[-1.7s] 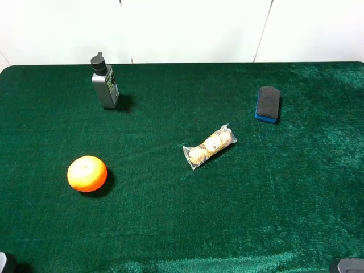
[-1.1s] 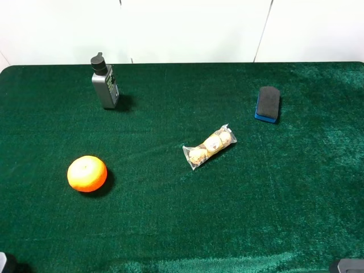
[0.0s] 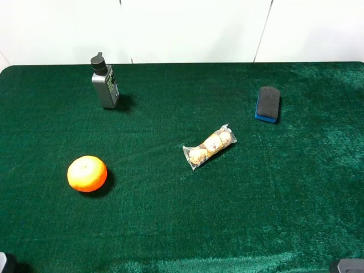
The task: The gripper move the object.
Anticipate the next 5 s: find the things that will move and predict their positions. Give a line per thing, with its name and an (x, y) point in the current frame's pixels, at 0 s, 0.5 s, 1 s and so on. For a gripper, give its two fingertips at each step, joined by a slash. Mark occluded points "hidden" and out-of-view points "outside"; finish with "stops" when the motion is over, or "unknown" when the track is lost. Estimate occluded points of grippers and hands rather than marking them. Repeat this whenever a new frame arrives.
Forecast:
black robot gripper: outside outside (346, 72)/(358, 76) (311, 71)/(344, 74) (284, 74)/(329, 77) (269, 84)/(309, 88) (256, 94)/(293, 97) (252, 102)/(287, 105) (253, 105)/(283, 107) (258, 106)/(280, 106) (260, 103)/(281, 104)

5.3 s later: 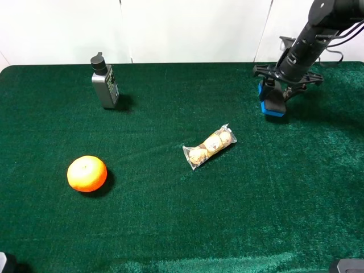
black and blue eraser: (272, 98) (277, 90) (251, 87) (224, 82) (195, 74) (168, 74) (156, 86) (153, 94) (153, 95) stops
black robot gripper: (261, 100)/(283, 101) (266, 91)/(288, 93) (240, 89)/(262, 89) (214, 84)/(235, 84) (185, 77)/(206, 77) (159, 77)/(180, 77) (146, 89)/(166, 89) (140, 95)/(163, 95) (137, 94)/(166, 94) (134, 94)/(168, 94) (141, 92)/(178, 91)

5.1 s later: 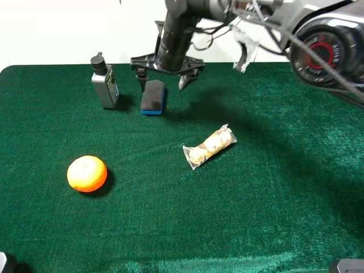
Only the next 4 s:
black robot gripper: (143, 92)/(180, 90) (161, 70)/(201, 65) (177, 52)/(221, 43) (222, 56)/(272, 41) outside outside outside outside outside

